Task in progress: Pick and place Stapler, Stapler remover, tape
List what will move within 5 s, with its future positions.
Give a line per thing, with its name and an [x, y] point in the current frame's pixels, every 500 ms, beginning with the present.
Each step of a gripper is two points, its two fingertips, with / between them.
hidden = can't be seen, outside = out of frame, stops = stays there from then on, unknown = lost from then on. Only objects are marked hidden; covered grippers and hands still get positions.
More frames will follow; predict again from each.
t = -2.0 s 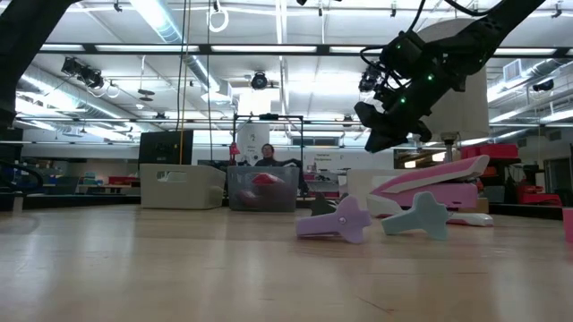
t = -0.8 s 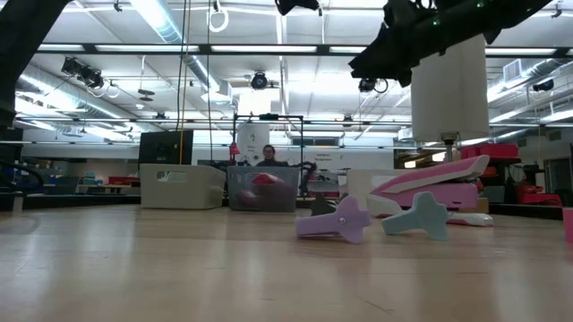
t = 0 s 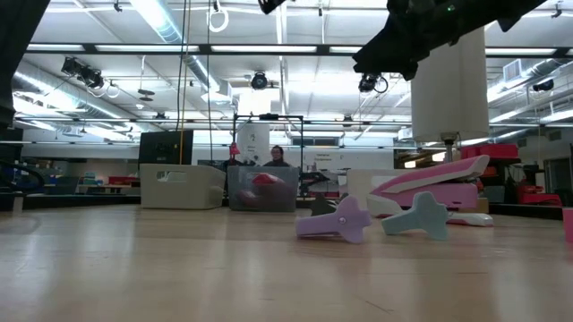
robot's left gripper: outside [317, 28]/[315, 19] [317, 43]/[316, 35] [279, 31]/[277, 22] [270, 25]/[268, 17] [257, 1]/outside outside outside stops
robot's right gripper: [354, 61]/[356, 69] [360, 59]/[360, 68] [366, 68]/[366, 76] [367, 74]/[366, 82] [358, 79]/[358, 90] [355, 51]/[355, 61] [364, 52]/[365, 61] [407, 92]/[412, 103] [418, 103]/[427, 121] [415, 165]/[430, 169] [416, 189]/[433, 188]

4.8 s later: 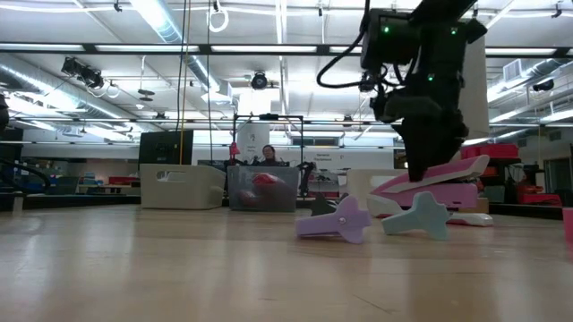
pink and white stapler: [430, 191] [430, 191] [429, 191] [414, 181] [349, 121] [307, 86] [290, 67] [281, 53] [279, 89] [264, 129] [253, 149]
robot's right gripper: [416, 183]/[432, 183] [416, 189]/[430, 189] [417, 189]/[427, 189] [412, 182]/[422, 184] [340, 113]/[352, 122] [295, 70]/[308, 83] [281, 52]/[290, 66] [275, 39]/[283, 53] [278, 78]/[287, 89] [261, 117]/[270, 128] [261, 137]/[270, 148]

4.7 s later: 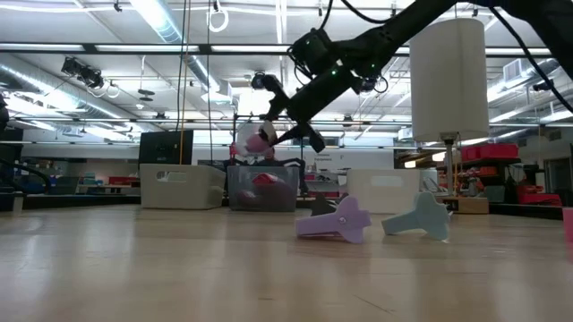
pink and white stapler: [257, 142] [251, 153] [244, 164] [238, 175] stops
robot's right gripper: [259, 130]/[268, 141] [262, 136]/[270, 147] [262, 137]/[271, 148] [261, 135]/[276, 154] [250, 109]/[261, 131] [253, 89]/[264, 109] [268, 66]/[281, 84] [285, 56]/[300, 78] [317, 72]/[334, 90] [345, 114]/[360, 129] [343, 162]/[362, 176]

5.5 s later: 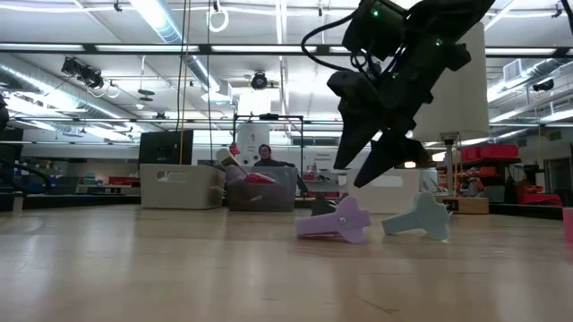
black staple remover: [329, 207] [329, 207] [329, 207] [329, 207] [329, 207] [329, 207] [329, 207] [329, 207] [329, 207] [338, 186] [348, 164]
robot's right gripper: [338, 170]/[358, 184] [337, 185]/[357, 200] [342, 189]/[354, 198] [345, 191]/[351, 195] [347, 193]/[348, 193] [343, 190]/[350, 195] [335, 187]/[355, 201] [336, 195]/[353, 205] [342, 199]/[347, 201] [339, 193]/[340, 193] [336, 143]/[336, 143]

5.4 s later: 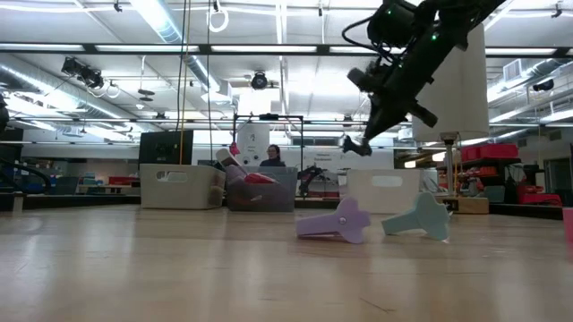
black staple remover: [355, 147] [361, 146] [366, 153] hidden hidden hidden hidden hidden hidden hidden hidden
robot's right gripper: [366, 137]/[367, 137] [374, 137]/[374, 137] [370, 136]/[372, 137] [359, 131]/[370, 137] [342, 89]/[350, 98] [359, 74]/[363, 87] [398, 98]/[396, 111] [417, 140]/[411, 152] [421, 166]/[414, 176] [419, 185]/[410, 194] [419, 196]/[410, 204]

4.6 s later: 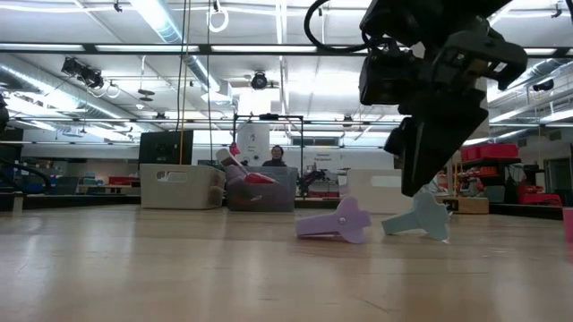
pale teal staple remover: [419, 217] [419, 217] [421, 217] [381, 176] [331, 124] [281, 34] hidden hidden hidden hidden hidden
robot's right gripper: [419, 185]/[410, 194] [419, 197]/[411, 204] [422, 202]/[420, 205] [419, 201]/[419, 202] [349, 136]/[349, 136] [301, 47]/[301, 47] outside outside outside outside outside

